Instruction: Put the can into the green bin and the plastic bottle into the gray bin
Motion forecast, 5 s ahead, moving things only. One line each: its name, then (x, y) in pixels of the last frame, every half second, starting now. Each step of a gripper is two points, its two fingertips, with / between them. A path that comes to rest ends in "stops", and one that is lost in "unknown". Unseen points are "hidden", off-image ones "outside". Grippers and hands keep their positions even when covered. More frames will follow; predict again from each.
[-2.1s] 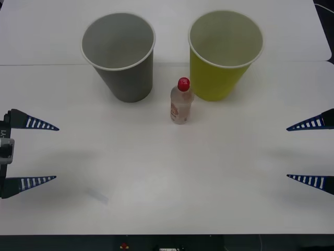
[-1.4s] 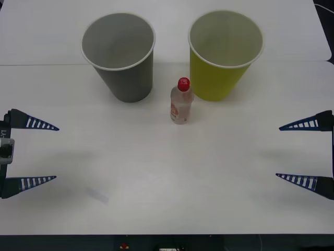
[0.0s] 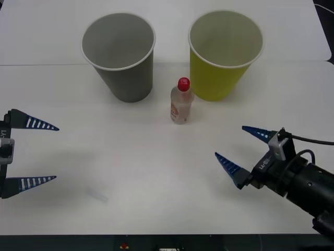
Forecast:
plastic bottle with red cap: (182, 102) (182, 102) (182, 102) (182, 102) (182, 102) (181, 102) (180, 101) (179, 100) (178, 100) (178, 110) (183, 117)
robot's right gripper: (218, 153)/(243, 129) (202, 143)/(232, 124) (190, 133)/(221, 118) (178, 129)/(208, 116) (167, 123)/(196, 110) (163, 116)/(192, 104) (162, 108)/(190, 96) (168, 102)/(183, 96) (173, 101)/(179, 98) (170, 111)/(176, 108) (171, 120)/(176, 116)

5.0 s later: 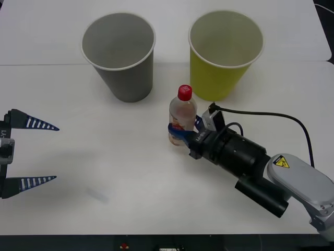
plastic bottle with red cap: (183, 117) (184, 118) (189, 113) (178, 89) (155, 52) (134, 23) (119, 18) (112, 19) (110, 27) (119, 53) (125, 72)
robot's right gripper: (171, 120)/(176, 116) (171, 125)/(175, 120) (179, 123)/(183, 117) (170, 102)/(175, 96) (148, 67)/(152, 61) (124, 29)/(129, 24) (109, 21)/(114, 17) (103, 22)/(109, 18) (91, 26)/(112, 9) (97, 23)/outside (128, 33)/(151, 5)

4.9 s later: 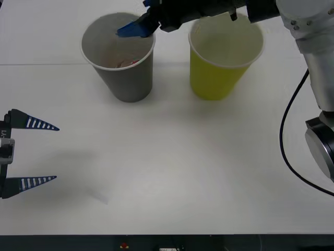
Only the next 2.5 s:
robot's right gripper: (118, 27)/(143, 1) (159, 57)/(178, 25) (206, 95)/(214, 55) (243, 121)/(246, 80) (259, 143)/(262, 103) (264, 152)/(267, 111)

